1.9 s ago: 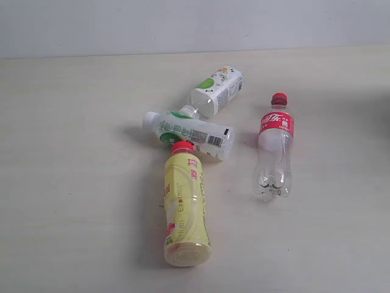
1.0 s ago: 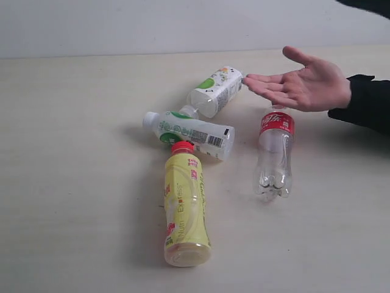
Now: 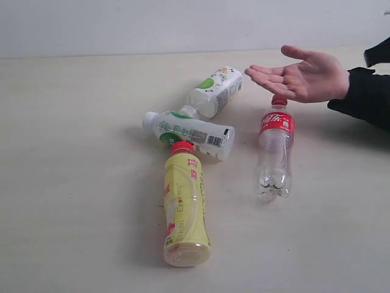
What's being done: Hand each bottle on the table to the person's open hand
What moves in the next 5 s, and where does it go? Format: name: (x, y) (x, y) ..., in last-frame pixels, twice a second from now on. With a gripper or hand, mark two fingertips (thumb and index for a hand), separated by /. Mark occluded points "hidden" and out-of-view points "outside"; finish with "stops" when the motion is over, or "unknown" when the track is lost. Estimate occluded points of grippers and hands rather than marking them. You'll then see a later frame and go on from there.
clear cola bottle with red label: (275, 148) (275, 148) (275, 148) (275, 148) (281, 145) (295, 135) (306, 118) (312, 91) (307, 99) (302, 107) (299, 110)
person's hand: (283, 49)/(251, 67) (284, 45)/(253, 60) (285, 42)/(255, 55) (284, 43)/(256, 56) (285, 42)/(257, 53) (288, 36)/(258, 44) (287, 44)/(257, 54) (283, 71)/(251, 92) (288, 75)/(253, 88) (291, 78)/(255, 92) (291, 79)/(255, 94)
robot's right gripper: outside (292, 127)/(322, 127) (249, 138)/(303, 139) (250, 149)/(300, 148) (262, 156)/(293, 155) (268, 155)/(300, 152) (289, 110)/(327, 108) (291, 85)/(327, 79) (289, 116)/(321, 106) (281, 119)/(312, 109) (280, 123)/(310, 114)

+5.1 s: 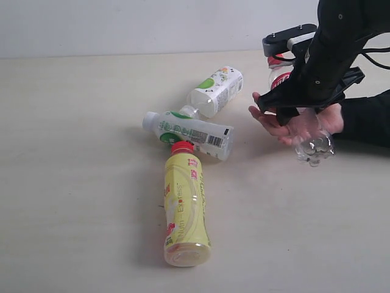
clear cola bottle with red label: (299, 110) (297, 110) (294, 109) (297, 96) (318, 49) hidden hidden hidden hidden hidden hidden
person's hand: (291, 79)/(255, 94) (291, 79)/(253, 95) (289, 79)/(252, 95) (297, 62)/(258, 79) (329, 0)/(290, 24) outside outside outside (352, 2)/(312, 20) (297, 55)/(259, 82) (285, 69)/(245, 101)
robot's right gripper: (280, 123)/(310, 114) (273, 122)/(313, 110) (271, 96)/(312, 84) (305, 35)/(309, 34) (330, 77)/(330, 77) (323, 144)/(324, 143) (315, 152)/(315, 152) (313, 160)/(314, 159) (317, 161)/(317, 161) (326, 151)/(326, 151) (243, 121)/(260, 117)

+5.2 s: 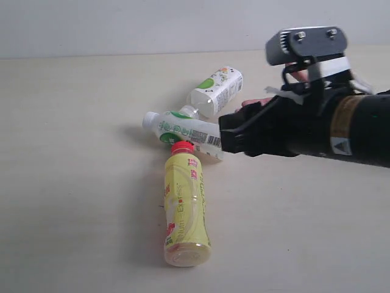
yellow bottle with red cap: (185, 205) (185, 205) (187, 206) (199, 204) (204, 201) (203, 200) (193, 209) (215, 211) (216, 191) (224, 150) (326, 43)
person's hand: (286, 70)/(244, 103) (286, 70)/(245, 103) (289, 66)/(246, 103) (294, 59)/(249, 103) (292, 63)/(249, 104) (288, 67)/(249, 106) (285, 71)/(248, 108) (287, 69)/(250, 106) (287, 71)/(250, 107) (286, 70)/(250, 106) (289, 73)/(251, 103)
robot's right gripper: (220, 124)/(248, 117) (181, 161)/(225, 148) (163, 191)/(209, 179) (173, 210)/(214, 196) (178, 211)/(214, 199) (180, 204)/(217, 190) (153, 228)/(194, 197) (169, 229)/(203, 183) (168, 227)/(202, 181) (176, 174)/(215, 143) (283, 51)/(332, 33)

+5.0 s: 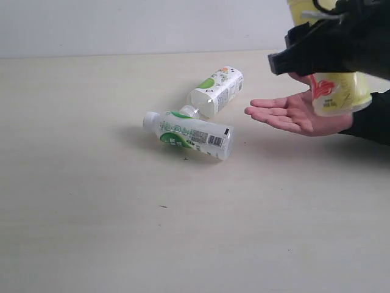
yellow bottle with red cap: (326, 43) hidden hidden (320, 90) (319, 100) (301, 100) (296, 94) (302, 97) (309, 108) (305, 114) (305, 114)
person's hand: (289, 73)/(251, 103) (294, 66)/(258, 85) (295, 66)/(260, 85) (296, 67)/(261, 85) (297, 69)/(261, 88) (297, 70)/(261, 90) (298, 70)/(259, 94) (302, 68)/(260, 96) (308, 67)/(263, 97) (310, 71)/(263, 100) (311, 71)/(263, 100)
robot's right gripper: (283, 51)/(332, 33) (368, 45)/outside (269, 68)/(308, 55) (291, 115)/(329, 99) (300, 109)/(339, 93) (267, 112)/(303, 97) (269, 111)/(305, 96) (269, 115)/(303, 106) (278, 118)/(312, 109) (275, 124)/(308, 115) (274, 124)/(307, 115)

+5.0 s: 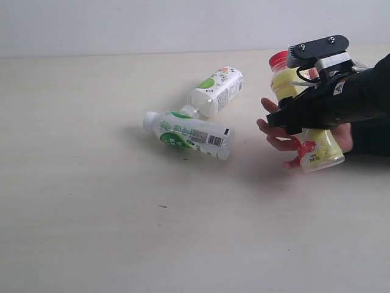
yellow bottle with red cap: (305, 114) (303, 112) (296, 94) hidden hidden hidden hidden hidden hidden hidden hidden
person's hand: (311, 71)/(263, 100) (310, 70)/(263, 97) (302, 57)/(263, 85) outside outside outside outside (299, 46)/(254, 73) (285, 66)/(243, 97) stops
robot's right gripper: (274, 124)/(307, 115) (269, 121)/(311, 110) (271, 92)/(317, 80) (316, 44)/(340, 39) (320, 83)/(320, 83) (311, 132)/(312, 132) (322, 135)/(322, 135) (307, 159)/(307, 159) (272, 109)/(273, 109) (249, 114)/(250, 114) (284, 166)/(285, 166)

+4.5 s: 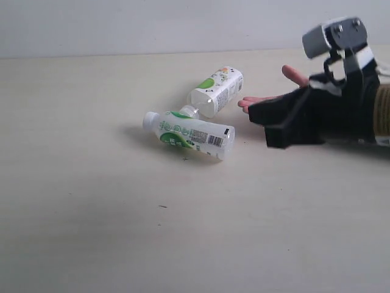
person's hand: (284, 68)/(244, 98) (285, 66)/(244, 97) (286, 64)/(245, 94) (290, 60)/(248, 90) (289, 60)/(248, 90) (289, 61)/(248, 90) (288, 62)/(248, 90) (288, 62)/(248, 89) (288, 62)/(248, 89) stops
robot's left gripper: outside outside outside outside outside outside outside outside outside outside (152, 80)/(152, 80)
robot's right gripper: (247, 108)/(247, 107) (281, 164)/(282, 164) (312, 213)/(312, 213) (350, 173)/(350, 173) (380, 157)/(380, 157) stops

